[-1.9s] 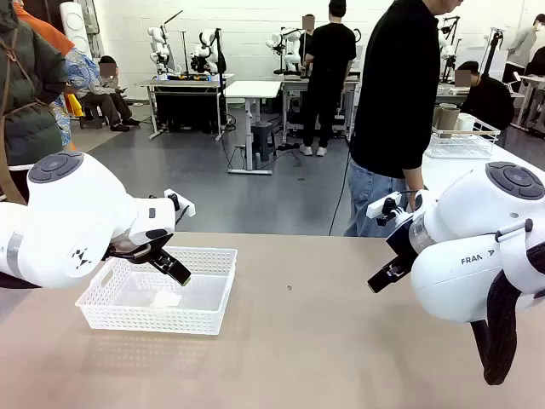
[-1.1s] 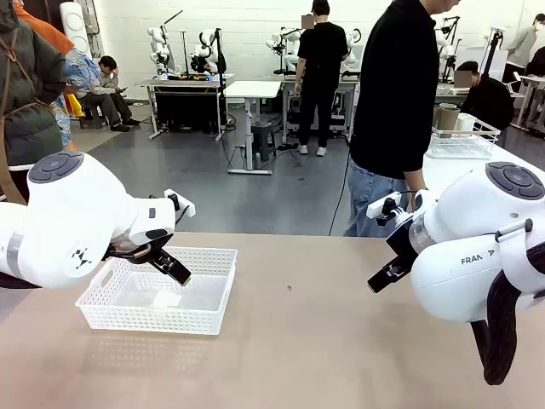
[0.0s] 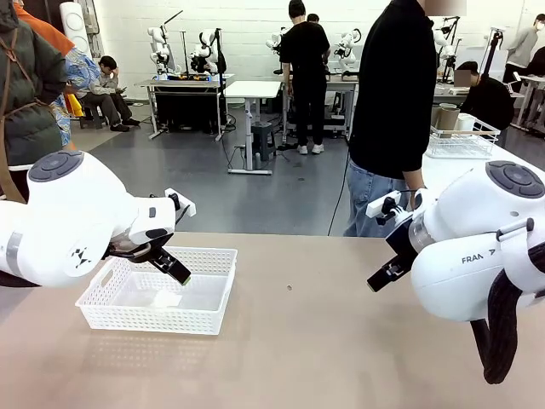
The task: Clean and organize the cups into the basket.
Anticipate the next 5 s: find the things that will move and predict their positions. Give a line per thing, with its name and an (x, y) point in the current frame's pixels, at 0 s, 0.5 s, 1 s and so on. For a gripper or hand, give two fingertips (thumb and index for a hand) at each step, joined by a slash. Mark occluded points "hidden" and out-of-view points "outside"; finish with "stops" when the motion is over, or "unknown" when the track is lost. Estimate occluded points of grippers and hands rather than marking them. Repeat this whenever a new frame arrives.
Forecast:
tall brown cup: (447, 123) (447, 121) (448, 119) (455, 110) (467, 95) (479, 80) (485, 83) (482, 86) (474, 90) hidden (448, 90)
blue cloth: hidden hidden hidden hidden hidden (489, 115) (472, 115) (472, 121) (480, 123) (483, 113) (448, 134)
hand on the left: outside outside (452, 111)/(458, 114) (457, 102)/(463, 106) (466, 88)/(472, 93) (474, 74)/(481, 79) (471, 81)/(480, 85) (474, 79)/(481, 85) (464, 81)/(472, 87) (456, 75)/(462, 82) outside
hand on the right: (425, 210)/(418, 219) outside outside outside outside (496, 76)/(509, 81) (486, 74)/(497, 78) (488, 84)/(501, 90) (482, 82)/(493, 86) (460, 80)/(466, 86) (479, 85)/(487, 93)
robot's left gripper: (185, 281)/(159, 262) (148, 227)/(123, 196) (121, 215)/(97, 178) (131, 218)/(108, 189) (102, 186)/(102, 193) (41, 156)/(45, 192) outside outside outside stops
robot's right gripper: (401, 268)/(372, 286) (420, 223)/(385, 250) (444, 215)/(405, 245) (437, 216)/(398, 237) (485, 204)/(476, 189) outside outside outside outside stops

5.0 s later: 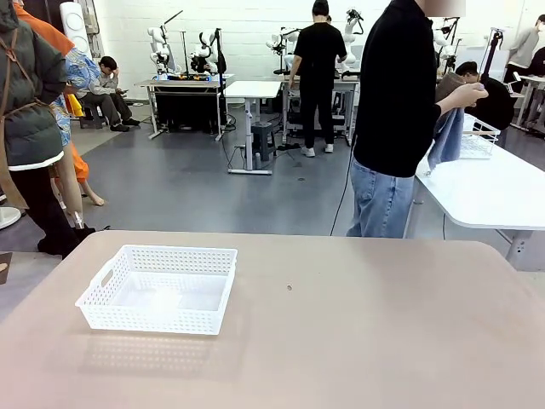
tall brown cup: (448, 90) (439, 112) (445, 177) (432, 247) (404, 285) stops
blue cloth: (448, 134) (436, 143) (438, 142) (440, 143) (438, 150) (437, 145) (429, 138) (423, 135) (424, 136) (432, 137) (441, 138)
hand on the left: outside outside outside (455, 119)/(457, 114) (455, 124)/(457, 119) (451, 117)/(453, 112) (440, 104)/(443, 104) (433, 98)/(436, 102) (434, 98)/(438, 101) (443, 101)/(447, 100) (451, 102)/(455, 98)
hand on the right: (479, 85)/(487, 93) (461, 89)/(475, 96) (455, 146)/(458, 164) (440, 209)/(425, 232) (418, 246)/(393, 267) (452, 185)/(447, 199) (452, 117)/(460, 125) (437, 102)/(444, 108) (437, 102)/(444, 107) (447, 105)/(454, 109) (458, 107)/(465, 112)
robot's left gripper: outside outside outside outside outside outside outside outside (51, 236)/(8, 236) (66, 235)/(23, 237) (67, 237)/(24, 239)
robot's right gripper: outside outside outside outside outside outside outside outside (534, 343)/outside stops

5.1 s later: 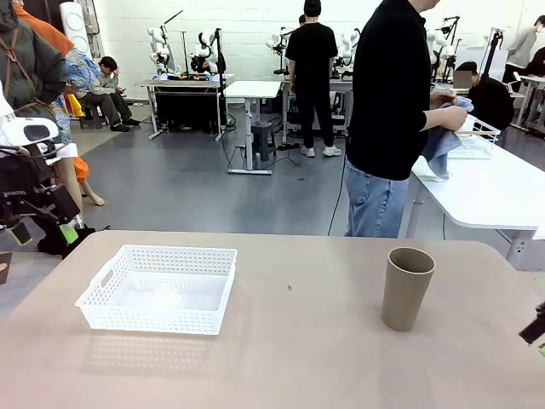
blue cloth: (443, 138) (453, 130) (458, 127) (459, 128) (461, 128) (468, 120) (465, 102) (464, 99) (461, 98) (461, 97) (461, 102)
dusty pink cup: hidden hidden hidden hidden (440, 99) (460, 86) (458, 82) (462, 81) (464, 82) (461, 82) (458, 86)
hand on the left: (453, 102)/(456, 97) (449, 102)/(452, 104) (445, 100)/(449, 104) (441, 95)/(448, 99) (438, 91)/(446, 95) (460, 79)/(464, 73) outside outside outside outside outside
hand on the right: (461, 107)/(468, 112) (464, 113)/(470, 114) (465, 115)/(472, 115) (466, 115)/(474, 115) (467, 115)/(476, 114) (472, 108)/(481, 107) (453, 81)/(459, 75) (442, 84)/(458, 89) (439, 88)/(455, 95) stops
robot's left gripper: (70, 240)/(27, 241) (90, 258)/(51, 257) (94, 267)/(56, 266) (94, 266)/(55, 264) (96, 264)/(57, 262) (107, 264)/(69, 262) (115, 277)/(77, 274) (118, 295)/(79, 293) stops
robot's right gripper: (528, 342)/outside (497, 298)/(511, 330) (475, 281)/(482, 311) (481, 280)/(488, 310) (462, 266)/(473, 298) (467, 275)/(482, 306) (452, 274)/(464, 307) (447, 270)/(459, 302) (447, 271)/(458, 303) (439, 273)/(451, 303) (437, 276)/(450, 303)

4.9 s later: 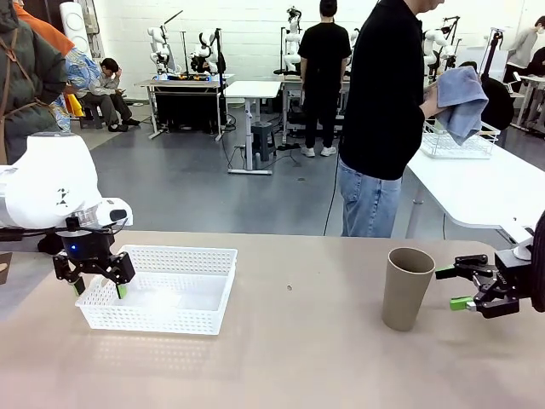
tall brown cup: (407, 288) (407, 288) (407, 288) (407, 288) (402, 286) (390, 282) (362, 276) (355, 276) (354, 277) stops
blue cloth: (461, 101) (464, 105) (463, 102) (464, 106) (465, 109) stops
hand on the right: (438, 87)/(451, 95) (440, 89)/(453, 95) (444, 87)/(456, 84) (445, 87)/(457, 80) stops
robot's left gripper: (121, 296)/(83, 293) (115, 310)/(75, 306) stops
robot's right gripper: (437, 277)/(450, 304) (432, 275)/(444, 301) (423, 270)/(434, 296) (417, 274)/(429, 299) (408, 281)/(420, 305) (396, 283)/(407, 307) stops

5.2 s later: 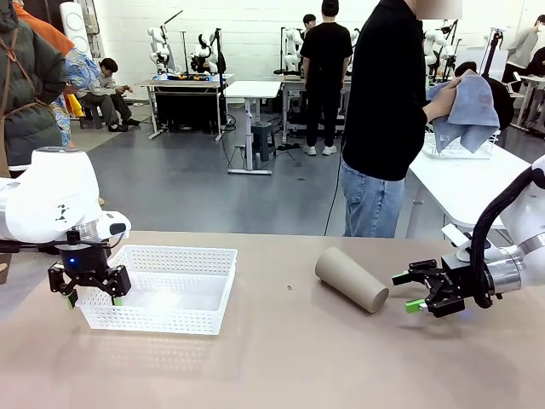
tall brown cup: (351, 279) (351, 279) (351, 279) (351, 279) (351, 279) (350, 277) (347, 277) (344, 266) (381, 251) (447, 241) (500, 233)
robot's right gripper: (394, 283)/(405, 307) (394, 283)/(405, 307) (396, 280)/(407, 304) (406, 249)/(402, 267) (377, 260)/(369, 280) (377, 279)/(367, 298) (363, 293)/(360, 303) (365, 287)/(363, 302) (373, 222)/(381, 246) (481, 238)/(500, 274) (461, 244)/(479, 274)

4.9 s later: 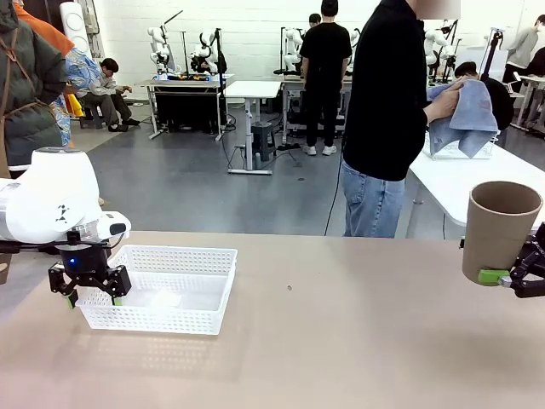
tall brown cup: (499, 233) (504, 233) (504, 233) (504, 233) (504, 233) (504, 233) (504, 233) (504, 233) (504, 233) (473, 213) (385, 209)
white plastic basket: (162, 290) (162, 290) (162, 290) (163, 288) (164, 287) (216, 282) (267, 277) (292, 278) (298, 282) stops
robot's left gripper: (116, 309)/(76, 306) (111, 311)/(81, 309) (98, 311)/(95, 311) (98, 314)/(91, 314) (100, 314)/(98, 314) (161, 300)/(159, 300) (212, 296)/(210, 296) (235, 299)/(234, 298) stops
robot's right gripper: (461, 244)/(478, 273) (465, 244)/(483, 274) (465, 244)/(483, 274) (466, 244)/(483, 274) (465, 244)/(483, 274) (465, 244)/(483, 274) (465, 244)/(483, 274) (465, 244)/(483, 274) (466, 244)/(483, 274) (445, 229)/(461, 257) (366, 218)/(374, 238)

